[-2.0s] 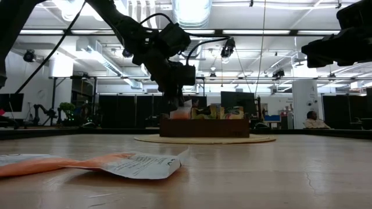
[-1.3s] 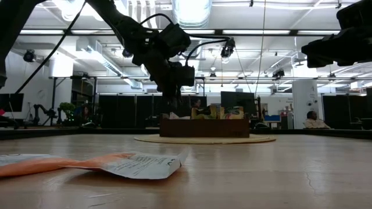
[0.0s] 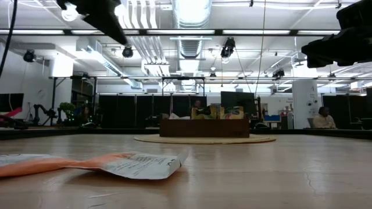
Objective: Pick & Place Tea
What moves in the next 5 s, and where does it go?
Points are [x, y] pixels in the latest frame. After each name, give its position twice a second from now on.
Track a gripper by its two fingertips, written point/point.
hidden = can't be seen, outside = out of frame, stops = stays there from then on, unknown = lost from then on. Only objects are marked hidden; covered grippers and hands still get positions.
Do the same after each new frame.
robot's left gripper: [124, 39]/[124, 39] outside outside outside outside outside outside outside outside outside outside

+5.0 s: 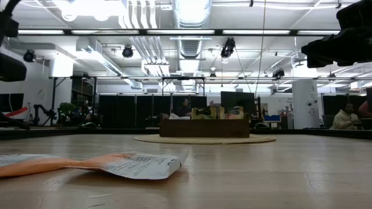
white and orange tea packet: hidden hidden hidden hidden [27, 107] [71, 100] [127, 90] [174, 83] [181, 90] [181, 102] [179, 110]
robot's left gripper: outside outside outside outside [5, 84]/[5, 84] [96, 53]/[96, 53] [148, 58]/[148, 58] [168, 67]/[168, 67] [175, 78]/[175, 78] [175, 88]/[175, 88] [171, 98]/[171, 98]

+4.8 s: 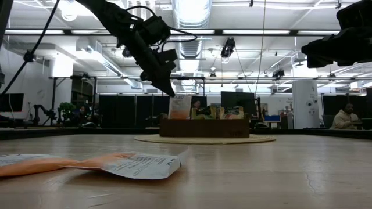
white and orange tea packet: [180, 108] [177, 112] [177, 116] [178, 120] stops
robot's left gripper: [174, 94]/[174, 94] [171, 99]/[171, 99] [169, 98]/[172, 98] [162, 66]/[165, 62] [131, 40]/[131, 28] outside outside outside [26, 91]/[28, 83] [12, 125]/[19, 122] [8, 130]/[14, 128]

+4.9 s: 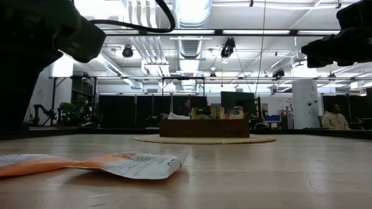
white and orange tea packet: [28, 164] [31, 164] [35, 163] [28, 164] [20, 164] [17, 164] [16, 164] [16, 161] [18, 161] [30, 163] [31, 163]
robot's left gripper: [7, 128]/[13, 126] outside outside outside outside outside outside outside outside outside [32, 117]/[32, 117]

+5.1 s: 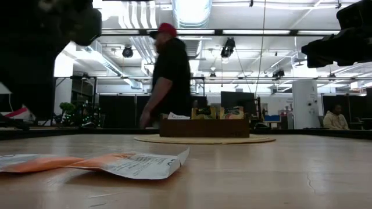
white and orange tea packet: [31, 163] [31, 163] [31, 163] [31, 163] [34, 163] [24, 149] [87, 67] [116, 72] [146, 77] [166, 89] [178, 99]
robot's left gripper: [48, 112]/[48, 112] [9, 127]/outside [3, 133]/outside [42, 133]/outside [40, 156]/outside [15, 152]/[14, 152] [93, 65]/[93, 65] [131, 56]/[131, 56] [152, 71]/[152, 71] [169, 84]/[169, 84] [179, 92]/[179, 92]

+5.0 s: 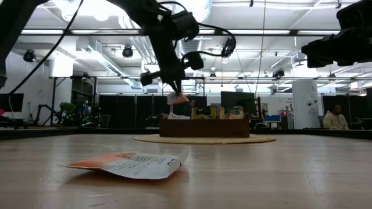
white and orange tea packet: [178, 99] [182, 102] [180, 110] [178, 113] stops
robot's left gripper: [179, 92]/[179, 92] [183, 95]/[183, 95] [182, 102]/[182, 102] [182, 108]/[182, 108] [179, 110]/[179, 110] [180, 110]/[180, 110] [182, 110]/[180, 111] stops

